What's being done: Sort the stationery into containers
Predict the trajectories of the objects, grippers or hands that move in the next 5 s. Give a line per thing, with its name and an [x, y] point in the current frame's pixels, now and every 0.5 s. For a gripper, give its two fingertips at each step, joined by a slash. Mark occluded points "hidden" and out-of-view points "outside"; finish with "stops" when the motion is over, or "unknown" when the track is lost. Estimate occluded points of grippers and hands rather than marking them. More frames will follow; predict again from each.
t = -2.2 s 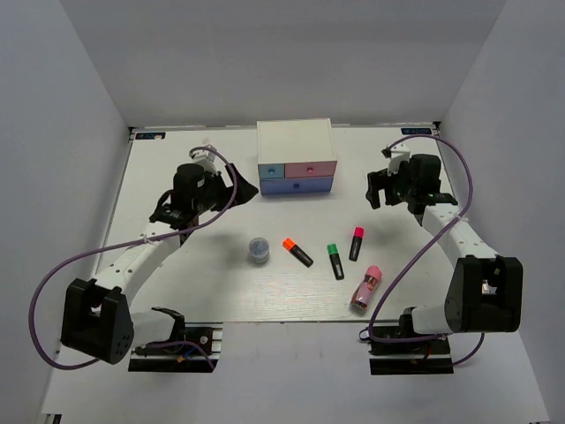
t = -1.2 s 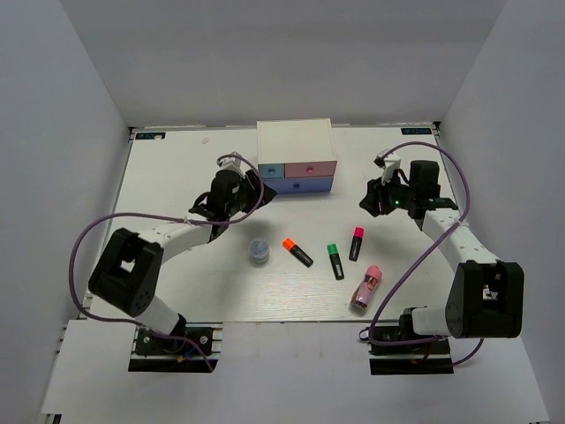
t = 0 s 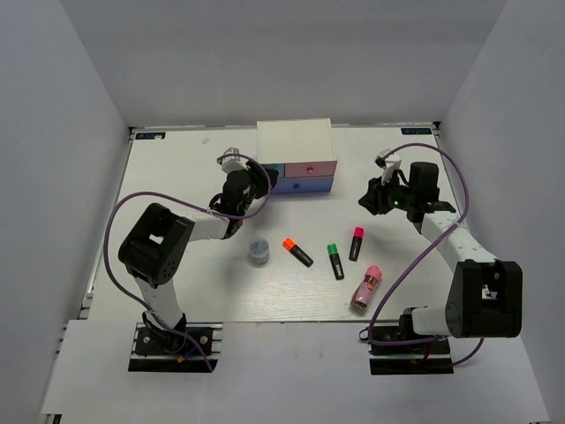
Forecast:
orange-capped highlighter: [298, 253] [298, 253] [298, 253] [298, 253] [298, 253] [298, 253] [298, 253] [298, 253] [296, 238] [289, 217] [277, 191]
robot's left gripper: [267, 177]/[276, 171] [269, 170]/[273, 167] [269, 175]/[273, 173] [270, 189]/[274, 188] [265, 200]/[282, 193] [252, 201]/[271, 196] [224, 229]/[243, 222] [217, 241]/[237, 232] stops
robot's right gripper: [359, 201]/[366, 196] [360, 201]/[367, 196] [359, 203]/[367, 198] [358, 203]/[367, 198] [357, 205]/[367, 198] [338, 229]/[343, 217] [298, 247]/[303, 235] [291, 256]/[301, 242] [293, 255]/[297, 248] [279, 217]/[282, 207] [260, 172]/[261, 162]

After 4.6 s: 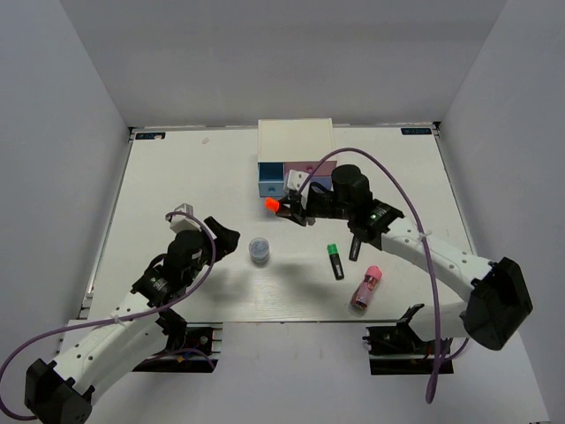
orange-capped highlighter: [285, 212] [275, 187] [270, 172] [270, 175] stops
green-capped highlighter: [335, 261] [335, 261] [335, 261] [335, 261] [335, 261] [335, 261] [335, 261] [335, 261] [337, 261] [328, 242] [303, 208]
robot's left gripper: [218, 242]/[237, 233] [219, 243]/[238, 234] [220, 243]/[239, 233] [221, 242]/[241, 233] [221, 242]/[241, 233] [221, 241]/[241, 232] [227, 241]/[247, 233] [231, 243]/[251, 235] [228, 241]/[248, 233] stops
robot's right gripper: [276, 211]/[278, 201] [259, 170]/[260, 160] [261, 168]/[260, 158] [264, 170]/[263, 161] [265, 174]/[263, 159] [282, 157]/[282, 157] [321, 245]/[329, 224] [330, 258]/[344, 246] [326, 255]/[339, 246] [327, 257]/[333, 252] [284, 193]/[286, 185]

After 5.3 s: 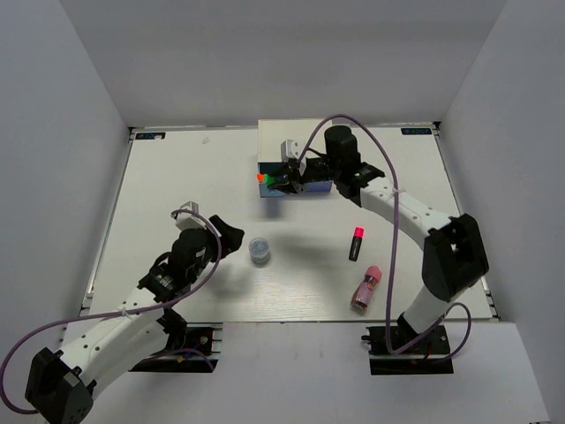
green-capped highlighter: [282, 185] [269, 163] [271, 171] stops
robot's right gripper: [267, 184]/[267, 176] [254, 161]/[253, 152] [260, 166]/[258, 158] [270, 172]/[268, 159] [260, 161]/[260, 161] [257, 179]/[257, 179] [257, 175]/[257, 175] [260, 179]/[260, 178] [282, 172]/[282, 172] [347, 231]/[345, 211] [373, 256]/[360, 231]

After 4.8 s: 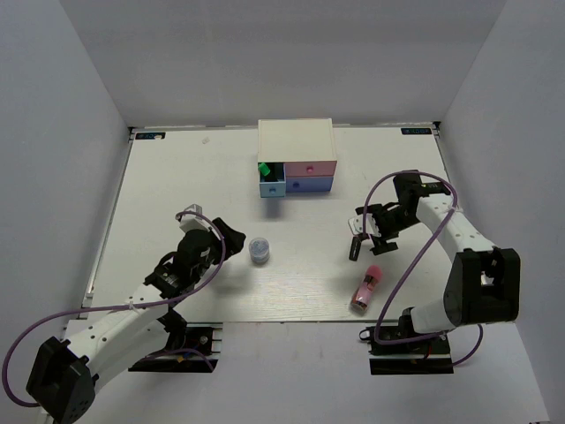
pink-capped highlighter: [356, 244] [356, 244] [356, 244] [347, 231] [313, 183] [283, 157] [268, 157] [266, 165] [271, 174] [276, 178] [276, 178]
robot's right gripper: [369, 250]/[359, 225] [373, 258]/[358, 235] [365, 258]/[348, 239] [359, 253]/[353, 248] [307, 185]/[305, 177] [269, 158]/[267, 150] [261, 167]/[258, 160] [262, 162]/[260, 154] [265, 173]/[263, 166] [272, 181]/[267, 162] [267, 159]/[267, 159]

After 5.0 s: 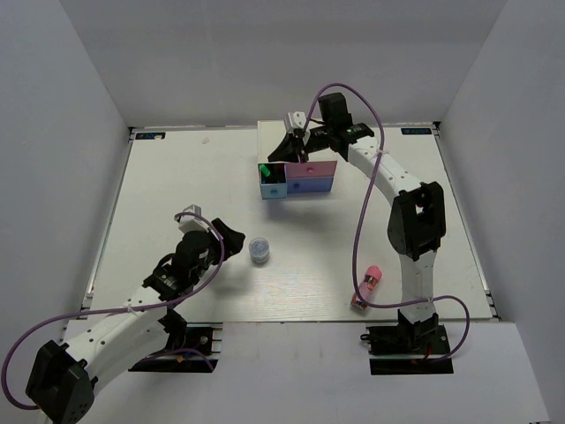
robot's right gripper: [268, 159]/[267, 158] [260, 167]/[260, 166] [273, 190]/[273, 190] [277, 196]/[277, 196] [273, 183]/[273, 183] [273, 179]/[273, 179] [268, 181]/[268, 168] [266, 178]/[265, 167] [269, 177]/[269, 177] [270, 185]/[270, 185] [273, 192]/[273, 192]

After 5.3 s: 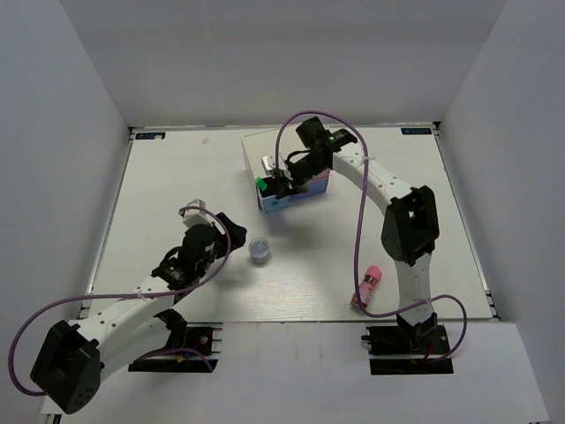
robot's left gripper: [224, 237]/[244, 229] [236, 206]/[256, 197] [232, 198]/[251, 189] [230, 198]/[248, 188] [228, 203]/[246, 193] stops
robot's right gripper: [275, 198]/[275, 198] [276, 202]/[275, 198] [277, 200]/[275, 194] [265, 181]/[265, 181] [257, 178]/[257, 178] [256, 174]/[256, 174] [257, 177]/[257, 177] [258, 180]/[258, 180] [261, 179]/[261, 179] [261, 177]/[261, 177] [263, 183]/[262, 180]

